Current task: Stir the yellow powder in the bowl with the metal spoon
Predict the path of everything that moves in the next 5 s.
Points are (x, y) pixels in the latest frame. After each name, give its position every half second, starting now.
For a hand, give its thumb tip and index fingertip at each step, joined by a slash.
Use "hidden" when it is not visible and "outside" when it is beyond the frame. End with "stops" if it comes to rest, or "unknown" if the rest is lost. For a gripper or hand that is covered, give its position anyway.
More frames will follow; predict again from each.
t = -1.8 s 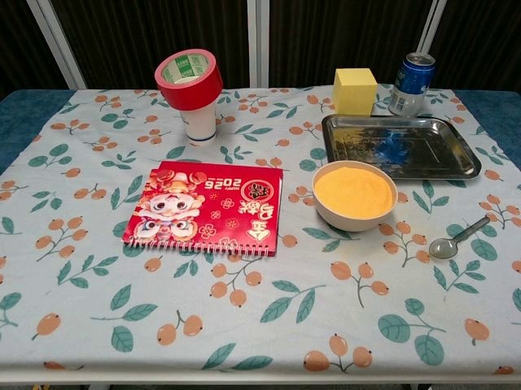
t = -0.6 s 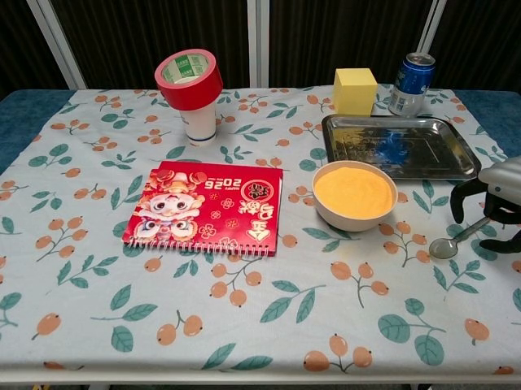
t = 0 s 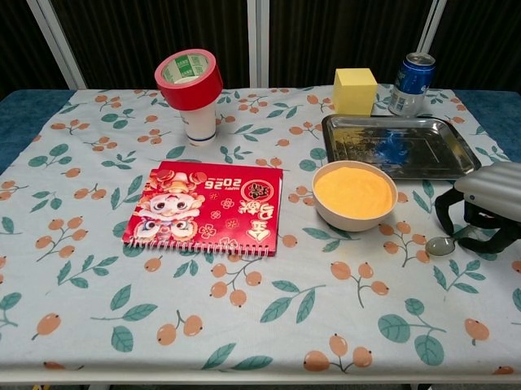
metal spoon: (453, 240) (451, 233) (395, 185) (364, 186) (361, 188) (361, 188) (359, 187) (360, 173) (367, 156) (364, 164) (360, 171)
five-fingered robot hand: (459, 241)/(450, 232) (457, 233)/(449, 227) (402, 186)/(395, 179) (375, 176)/(357, 163) (374, 183)/(357, 167) (374, 186)/(360, 172) (370, 183)/(361, 175) (373, 168)/(366, 162) (380, 144)/(371, 140) (373, 150)/(363, 147) (370, 159)/(360, 155)

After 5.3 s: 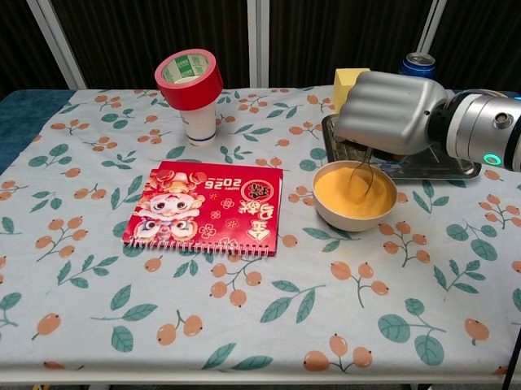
metal spoon: (366, 164) (353, 174) (357, 173) (366, 171) (362, 166) (351, 172) (343, 178) (344, 166) (342, 159) (356, 160) (345, 176)
five-fingered robot hand: (377, 152)/(366, 147) (363, 162)/(352, 159) (367, 165)/(356, 160) (380, 162)/(372, 156) (376, 156)/(367, 150) (360, 157)/(350, 153) (351, 164)/(340, 161) (351, 153)/(339, 150) (348, 147)/(337, 143) (361, 148)/(350, 145) (350, 163)/(339, 161)

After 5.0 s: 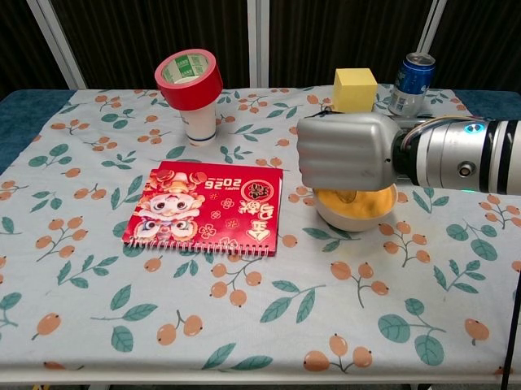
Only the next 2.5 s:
metal spoon: (344, 179) (363, 152) (380, 142) (386, 135) (383, 145) (383, 145)
five-fingered robot hand: (348, 166)/(337, 163) (372, 140)/(361, 136) (393, 132)/(384, 126) (404, 135)/(396, 126) (412, 154)/(401, 130) (485, 106)/(481, 63)

